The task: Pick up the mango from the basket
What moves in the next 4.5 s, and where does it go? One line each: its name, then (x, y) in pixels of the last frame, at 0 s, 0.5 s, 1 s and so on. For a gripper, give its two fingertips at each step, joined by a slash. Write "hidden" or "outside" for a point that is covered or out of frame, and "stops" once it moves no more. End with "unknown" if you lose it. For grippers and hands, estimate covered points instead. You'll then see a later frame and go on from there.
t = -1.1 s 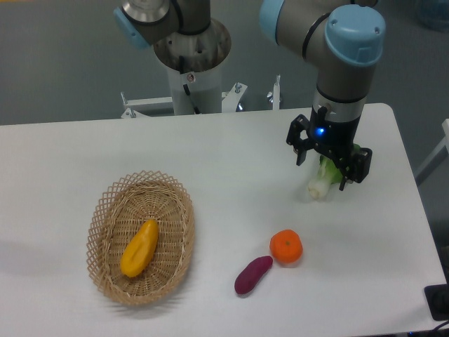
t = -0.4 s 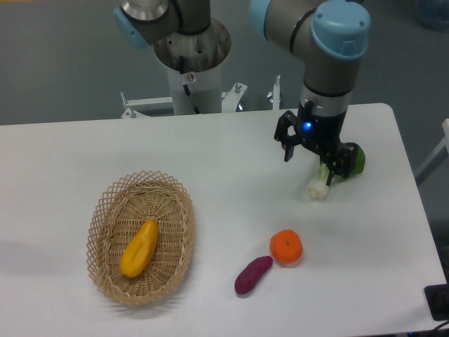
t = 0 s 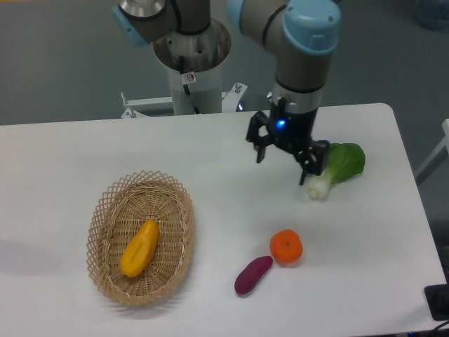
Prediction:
yellow mango: (140, 249) (140, 249) (140, 249) (140, 249) (140, 249) (140, 249) (141, 250) (171, 239) (227, 219) (277, 201)
gripper: (300, 179)/(260, 160) (235, 201)/(195, 184) (178, 241)/(139, 226) (162, 248)/(127, 234) (159, 251)/(125, 237) (158, 252)/(131, 240) (152, 250)/(136, 243) (169, 247)/(151, 239) (237, 225)/(218, 216) (296, 204)/(278, 193)

